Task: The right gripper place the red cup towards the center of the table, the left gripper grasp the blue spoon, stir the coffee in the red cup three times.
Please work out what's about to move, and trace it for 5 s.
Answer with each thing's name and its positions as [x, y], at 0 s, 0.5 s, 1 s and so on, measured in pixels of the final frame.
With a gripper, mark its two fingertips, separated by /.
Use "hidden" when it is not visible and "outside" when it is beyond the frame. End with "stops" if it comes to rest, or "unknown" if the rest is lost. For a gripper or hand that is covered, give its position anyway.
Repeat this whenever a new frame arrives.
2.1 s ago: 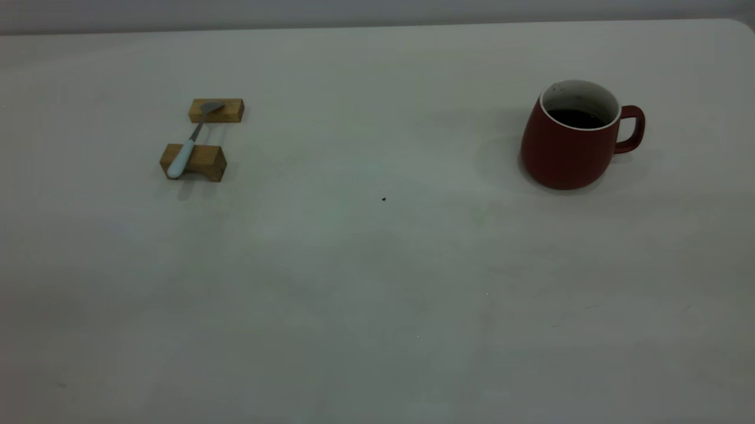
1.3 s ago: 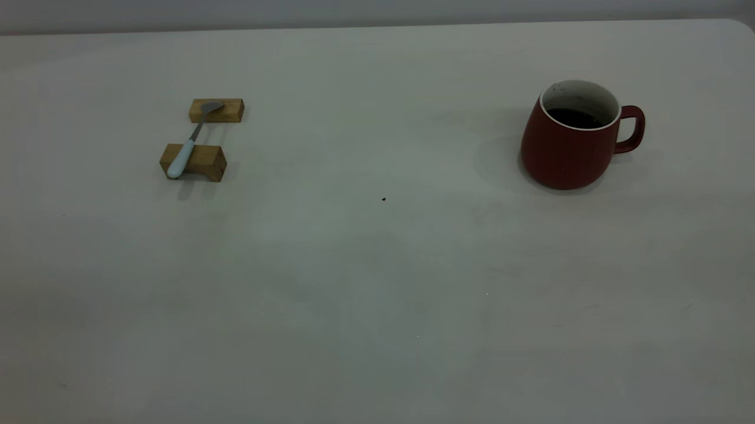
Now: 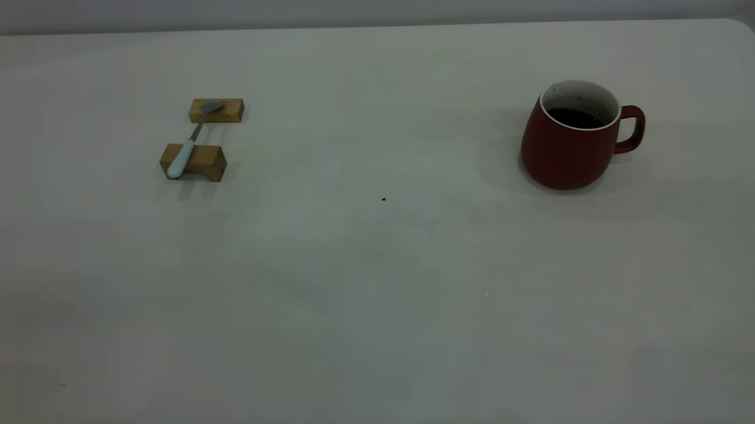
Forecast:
red cup: [577, 134] [577, 134] [577, 134] [577, 134] [573, 134] [566, 134] [559, 133] [535, 133] [503, 137] [463, 145] [423, 144]
robot's right gripper: outside outside outside [670, 93]/[676, 51] [659, 115]/[659, 73] [636, 127]/[626, 87] [610, 145]/[601, 106] [576, 149]/[574, 112] [548, 152]/[546, 115] [497, 158]/[501, 122] [452, 152]/[464, 118]

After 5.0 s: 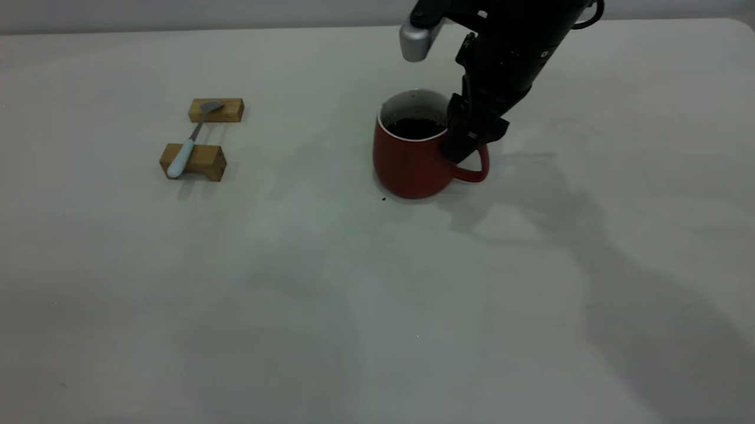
robot's right gripper: [452, 152]/[464, 118] [460, 110]/[475, 81] outside outside outside outside outside stops

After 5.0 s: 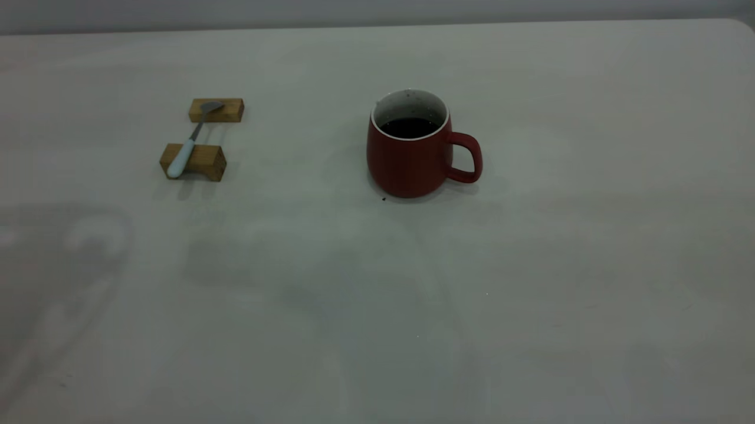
blue-handled spoon: [192, 140] [192, 140] [192, 140] [190, 132] [188, 123] [220, 58] [319, 39] [380, 49] [404, 85] [408, 98] [404, 105]
robot's left gripper: outside [69, 114]/[134, 116] [127, 166]/[183, 168] [162, 176]/[205, 178] [178, 173]/[191, 173] [213, 84]/[227, 74] outside outside [409, 49]/[407, 40] [433, 52]/[431, 43] [422, 62]/[421, 51]

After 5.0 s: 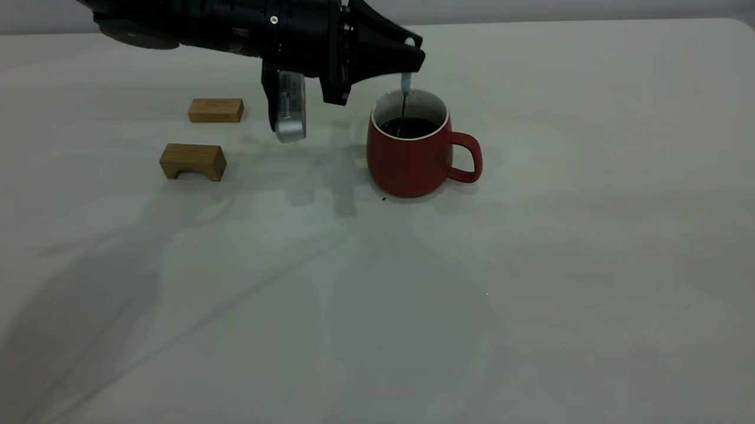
blue-handled spoon: [403, 106] [409, 111] [414, 117] [419, 122] [416, 124] [412, 124] [406, 121] [409, 123] [419, 129] [425, 132] [425, 132]
robot's left gripper: [423, 58]/[421, 47] [440, 77]/[439, 68] [424, 64]/[422, 53] [441, 88]/[442, 77] [432, 56]/[430, 44] [419, 92]/[420, 80] [426, 85]/[426, 73] [422, 101]/[425, 75] [382, 81]/[402, 44] outside outside

